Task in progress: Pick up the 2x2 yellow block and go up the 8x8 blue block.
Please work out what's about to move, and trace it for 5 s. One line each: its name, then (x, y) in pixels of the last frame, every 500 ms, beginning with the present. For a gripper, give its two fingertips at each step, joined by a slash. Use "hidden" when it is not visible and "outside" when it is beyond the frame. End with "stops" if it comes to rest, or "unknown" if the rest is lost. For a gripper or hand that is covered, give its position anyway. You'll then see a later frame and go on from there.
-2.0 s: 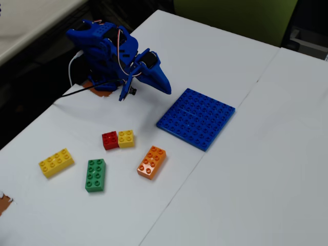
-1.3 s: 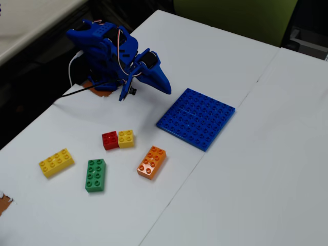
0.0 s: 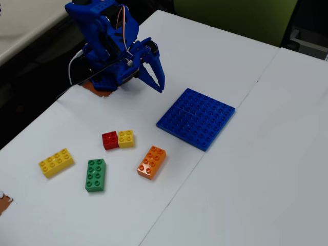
2x2 yellow block: (126, 139) (126, 139) (126, 139) (126, 139) (126, 139) (126, 139) (126, 139) (128, 137) (130, 136) (135, 116) (144, 94)
blue gripper: (161, 92)/(163, 89) (148, 105)/(150, 101) (135, 117)/(136, 113) (121, 129)/(123, 126) (122, 136)/(124, 128) (123, 142)/(125, 131) (124, 147)/(126, 133) (126, 146)/(128, 132) (127, 144)/(130, 130) (130, 124)/(136, 110) (138, 103)/(147, 89)

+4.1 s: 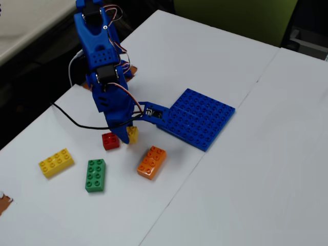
2x2 yellow block: (131, 135) (136, 111) (150, 93) (177, 85) (193, 93) (195, 95) (194, 94) (196, 95) stops
blue gripper: (127, 143)/(131, 130) (131, 119)/(137, 105) (144, 101)/(152, 87) (171, 94)/(180, 79) (186, 101)/(195, 88) (188, 102)/(198, 89) (187, 102)/(198, 88) (188, 103)/(199, 90) stops

